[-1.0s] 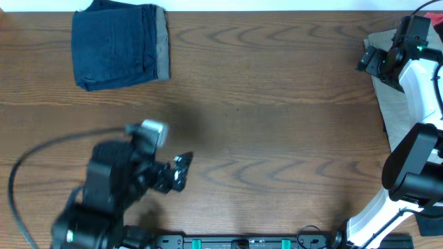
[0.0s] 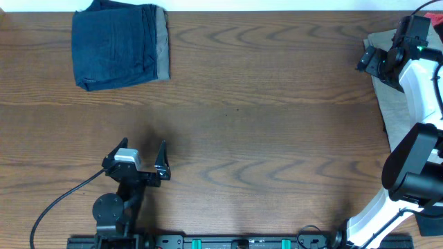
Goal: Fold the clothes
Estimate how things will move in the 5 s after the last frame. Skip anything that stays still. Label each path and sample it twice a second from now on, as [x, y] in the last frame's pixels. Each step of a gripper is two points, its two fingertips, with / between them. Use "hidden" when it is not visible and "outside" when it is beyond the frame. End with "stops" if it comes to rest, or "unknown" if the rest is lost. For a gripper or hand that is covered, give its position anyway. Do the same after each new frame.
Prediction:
right gripper: [358, 68]/[393, 84] [358, 68]/[393, 84] [358, 68]/[393, 84] [358, 68]/[393, 84] [368, 62]/[402, 79] [382, 53]/[415, 72] [385, 58]/[419, 77] [365, 93]/[403, 106] [346, 127]/[388, 135] [330, 136]/[368, 142] [323, 136]/[360, 137]

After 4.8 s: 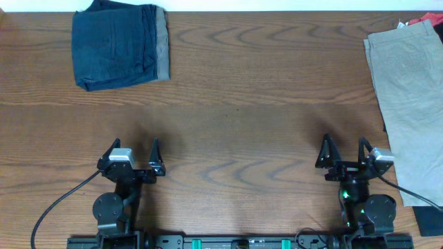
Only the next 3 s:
right gripper: [326, 134]/[362, 138] [316, 139]/[357, 137] stops

